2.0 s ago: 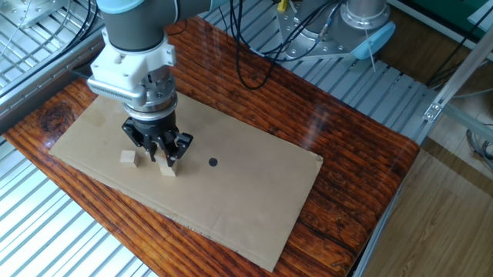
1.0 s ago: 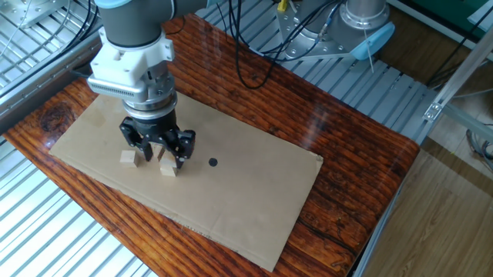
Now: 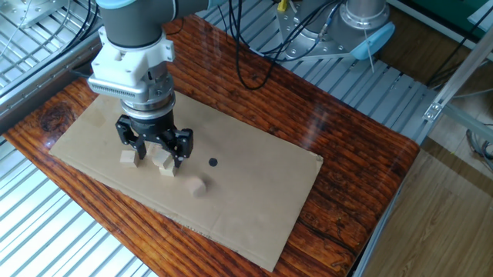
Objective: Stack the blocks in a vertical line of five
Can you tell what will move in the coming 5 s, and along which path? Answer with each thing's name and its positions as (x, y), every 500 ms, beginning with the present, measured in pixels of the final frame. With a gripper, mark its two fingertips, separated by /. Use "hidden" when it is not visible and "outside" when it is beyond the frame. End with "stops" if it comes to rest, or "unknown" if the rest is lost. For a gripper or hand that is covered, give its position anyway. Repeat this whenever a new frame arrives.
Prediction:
gripper: (177, 164)/(146, 157) (175, 165)/(147, 158) (170, 167)/(144, 161) (172, 164)/(151, 159) (177, 163)/(157, 159) (180, 168)/(151, 161) (184, 183)/(153, 175) (197, 195)/(178, 187) (205, 196)/(187, 189) (202, 198)/(189, 192) (203, 193)/(184, 185)

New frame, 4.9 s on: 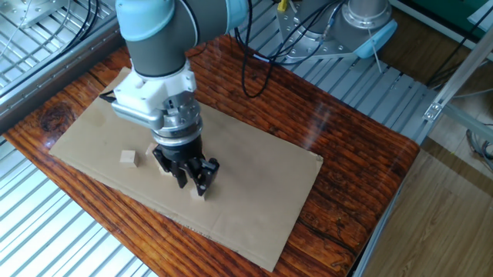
light wooden cube: (199, 192) (198, 189) (197, 187) (187, 168) (176, 155) (164, 148) (160, 152) (159, 154) stops
gripper: (202, 193)/(184, 185) (207, 196)/(188, 188) (203, 196)/(194, 192) (195, 176)/(189, 174) (178, 154)/(172, 152) (168, 150)/(161, 149) (165, 155)/(159, 153) stops

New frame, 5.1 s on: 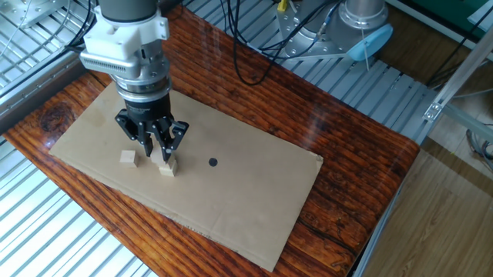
gripper: (162, 156)/(156, 155) (163, 155)/(157, 154) (165, 155)/(158, 154) (169, 157)/(154, 154) (173, 157)/(150, 153) (175, 156)/(147, 152) (167, 144)/(140, 141) (157, 128)/(131, 125) (163, 116)/(138, 114) (171, 119)/(148, 117) (171, 119)/(148, 115)

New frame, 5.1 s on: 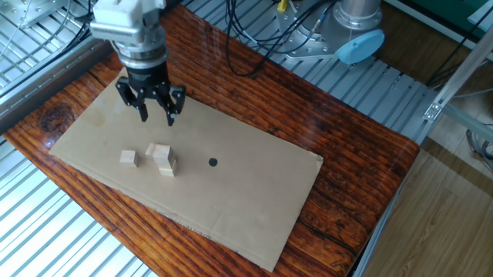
light wooden cube: (155, 151) (155, 151) (155, 151) (155, 151) (155, 151) (155, 151) (155, 148) (157, 136) (160, 119) (164, 115) (165, 125)
gripper: (171, 124)/(147, 120) (170, 139)/(148, 135) (169, 146)/(150, 143) (167, 149)/(149, 146) (166, 151)/(150, 148) (166, 153)/(151, 150) (163, 152)/(153, 150) (165, 136)/(156, 134) (166, 115)/(161, 114) (171, 112)/(165, 111) (173, 124)/(167, 122)

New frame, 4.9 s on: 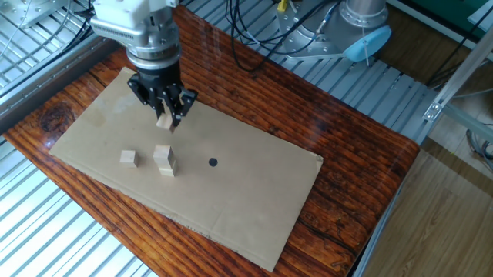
light wooden cube: (166, 123) (162, 132) (158, 140) (156, 147) (157, 147) stops
gripper: (172, 121)/(167, 119) (171, 134)/(165, 132) (164, 143)/(158, 142) (162, 145)/(156, 144) (162, 144)/(157, 143) (163, 145)/(158, 144) (164, 146)/(158, 145) (165, 147)/(158, 145) (168, 147)/(154, 144) (177, 146)/(147, 142) (178, 144)/(147, 139)

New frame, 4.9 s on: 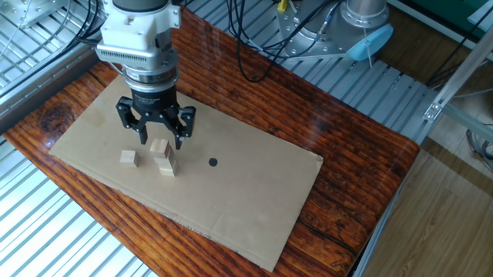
light wooden cube: (129, 158) (129, 158) (129, 158) (129, 158) (129, 158) (129, 158) (129, 158) (130, 159) (128, 157) (130, 149) (139, 130)
gripper: (178, 146)/(146, 141) (179, 135)/(148, 132) (172, 123)/(142, 121) (159, 132)/(128, 131) (151, 147)/(120, 147) (148, 158)/(116, 159) (144, 164)/(114, 165) (138, 166)/(119, 167) (136, 163)/(120, 163) (136, 159)/(124, 159) (145, 139)/(135, 138)

